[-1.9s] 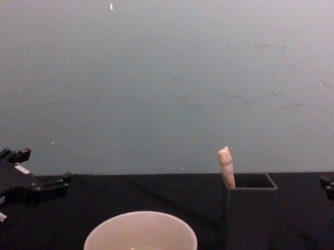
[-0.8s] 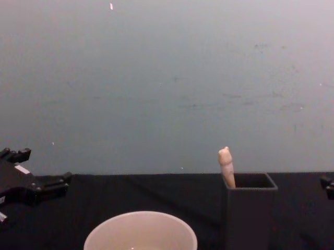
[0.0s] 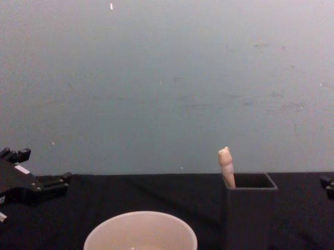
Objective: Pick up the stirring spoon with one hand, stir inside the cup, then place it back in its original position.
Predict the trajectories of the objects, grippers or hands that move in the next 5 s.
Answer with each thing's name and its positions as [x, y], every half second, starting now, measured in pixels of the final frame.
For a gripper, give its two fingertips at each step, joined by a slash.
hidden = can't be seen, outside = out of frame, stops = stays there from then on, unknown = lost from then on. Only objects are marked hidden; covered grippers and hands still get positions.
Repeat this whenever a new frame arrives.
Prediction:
robot's right gripper: [327, 181]/outside [316, 156]/outside [276, 140]/[311, 121] [248, 164]/[278, 140] [225, 175]/[255, 149] [211, 171]/[242, 150] [209, 172]/[240, 152] [208, 169]/[240, 151] [205, 172]/[236, 154] [204, 177]/[236, 159] [206, 176]/[234, 159]

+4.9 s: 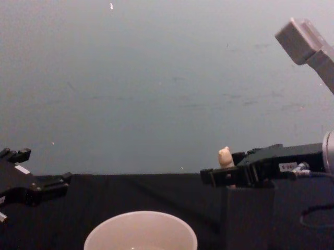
metal spoon with beige handle: [233, 201] [233, 200] [234, 194] [239, 169] [243, 143] [242, 120] [215, 106] [184, 121] [155, 159] [147, 189] [138, 206]
robot's right gripper: [205, 177]/[235, 159] [212, 172]/[229, 162] [219, 169]/[225, 165] [221, 159]/[228, 155] [234, 118]/[241, 115] [240, 77]/[248, 75] [219, 55]/[227, 54] [172, 72]/[181, 71] [149, 118]/[159, 115] [142, 155]/[151, 150] [129, 168]/[139, 163]

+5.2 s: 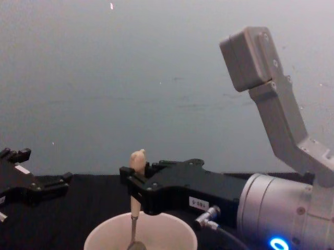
metal spoon with beige handle: [136, 209] [149, 206] [160, 206] [156, 214] [135, 219] [134, 208] [153, 200] [165, 202] [156, 216] [138, 218] [143, 204]
robot's right gripper: [127, 172]/[137, 168] [139, 168]/[149, 163] [153, 167]/[162, 162] [149, 174]/[158, 169] [122, 181]/[133, 175] [124, 169]/[134, 164] [145, 163]/[155, 158] [160, 161]/[169, 157] [148, 175]/[158, 169] [123, 178]/[133, 173] [119, 164]/[129, 159]

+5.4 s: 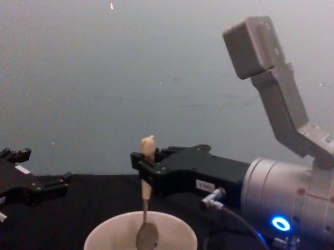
metal spoon with beige handle: [147, 194] [165, 199] [162, 218] [142, 223] [133, 209] [146, 201] [155, 190] [189, 158] [231, 121] [252, 123] [247, 175]
robot's right gripper: [138, 158]/[148, 154] [159, 159]/[168, 154] [157, 180]/[166, 174] [132, 185]/[142, 179] [119, 171]/[129, 166] [137, 164]/[147, 159] [145, 159]/[154, 155] [176, 95]/[186, 92] [236, 61]/[245, 59] [247, 83]/[256, 80] [240, 135]/[249, 132]

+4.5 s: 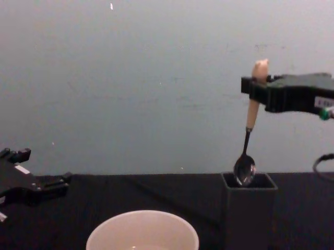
metal spoon with beige handle: [252, 123] [247, 175] [246, 202] [238, 202] [236, 202] stops
robot's right gripper: [247, 83]/[256, 80] [240, 135]/[249, 132] [239, 164]/[248, 160] [236, 163]/[250, 158] [225, 166]/[259, 153] [220, 139]/[263, 126] [275, 98]/[320, 91] [281, 171]/[324, 159] [281, 177]/[323, 165] stops

